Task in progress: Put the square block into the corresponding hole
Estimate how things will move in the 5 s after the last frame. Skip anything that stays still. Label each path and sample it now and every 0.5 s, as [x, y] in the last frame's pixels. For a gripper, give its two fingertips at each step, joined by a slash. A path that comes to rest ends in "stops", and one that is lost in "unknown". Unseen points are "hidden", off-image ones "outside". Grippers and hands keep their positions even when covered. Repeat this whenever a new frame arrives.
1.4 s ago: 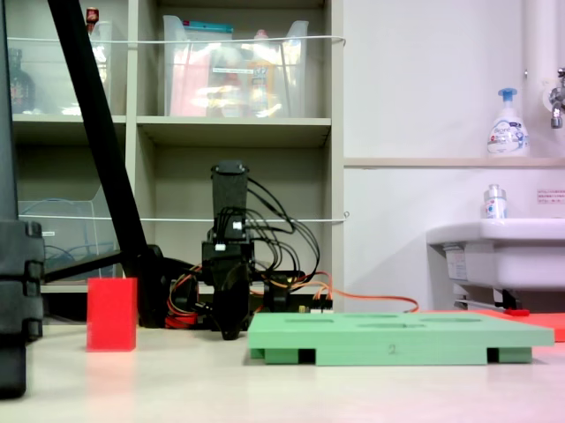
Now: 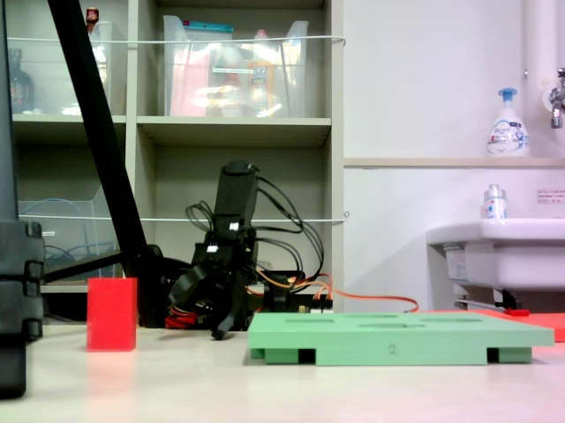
red square block: [111, 315] [111, 315] [111, 315] [111, 315] [111, 315] [118, 313] [123, 311] [172, 276] [256, 266] [300, 277] [312, 287]
gripper: [207, 377]/[220, 353] [203, 317]/[220, 312] [184, 254]/[193, 242] [170, 271]/[170, 275] [161, 291]/[161, 302] [162, 309]/[161, 317] [166, 302]/[165, 310] [186, 268]/[199, 270] [238, 262]/[278, 261] [262, 277]/[306, 278] [270, 283]/[315, 286]

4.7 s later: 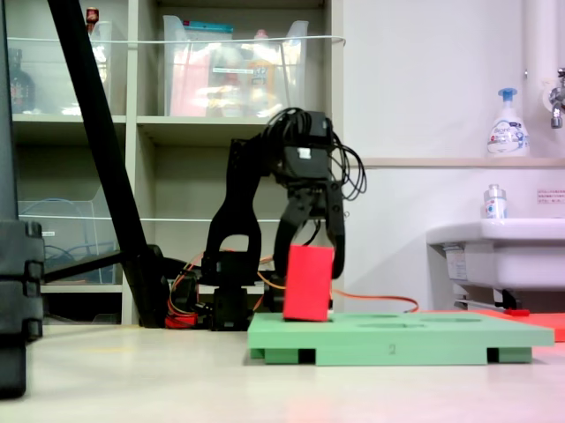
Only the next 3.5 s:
red square block: [309, 283] [312, 291] [311, 307] [311, 315] stops
gripper: [267, 281]/[311, 283] [271, 286]/[316, 289] [269, 300]/[314, 306] [232, 269]/[318, 276] [230, 204]/[286, 165] [216, 286]/[228, 243] [226, 363]/[230, 320] [229, 378]/[231, 354]

